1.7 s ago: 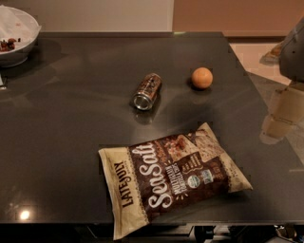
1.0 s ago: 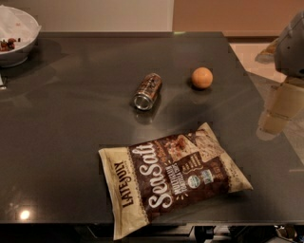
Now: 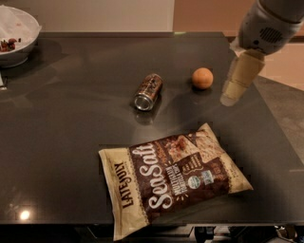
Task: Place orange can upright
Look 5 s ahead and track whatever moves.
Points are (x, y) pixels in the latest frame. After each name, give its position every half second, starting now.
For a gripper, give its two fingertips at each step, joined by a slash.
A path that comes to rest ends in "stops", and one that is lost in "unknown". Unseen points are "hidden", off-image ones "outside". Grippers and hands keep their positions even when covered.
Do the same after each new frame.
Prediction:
robot gripper: (226, 103)/(231, 47) (184, 79)/(208, 41) (160, 71)/(197, 42) (143, 72)/(191, 46) (127, 74)/(184, 49) (122, 75)/(180, 54) (117, 76)/(176, 59) (116, 78)/(176, 65) (115, 79)/(176, 69) (117, 83)/(178, 78) (118, 86)/(177, 84)

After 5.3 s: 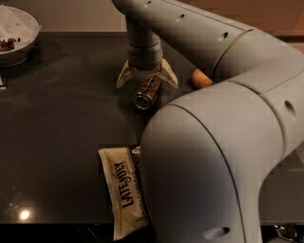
orange soda can: (148, 92) (147, 92) (146, 91) (142, 85) (138, 80) (133, 78) (128, 76) (125, 77) (124, 78) (124, 79) (126, 82)
robot gripper: (118, 87)/(177, 87) (130, 90)/(166, 91) (133, 90)/(161, 91) (128, 85)/(155, 85) (123, 83)/(150, 80) (118, 82)/(144, 76) (114, 81)/(137, 73) (112, 82)/(132, 72) (111, 83)/(130, 72) (112, 84)/(129, 72) (115, 88)/(130, 74)

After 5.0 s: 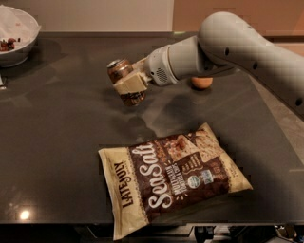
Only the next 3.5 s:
orange soda can: (126, 82) (127, 85) (128, 85) (129, 86) (129, 88) (130, 89) stops
robot gripper: (115, 88)/(130, 74) (117, 90)/(129, 75) (118, 91)/(130, 76) (120, 92)/(131, 77) (121, 94)/(131, 78) (121, 94)/(131, 79) (120, 95)/(131, 79) (119, 103)/(130, 76)

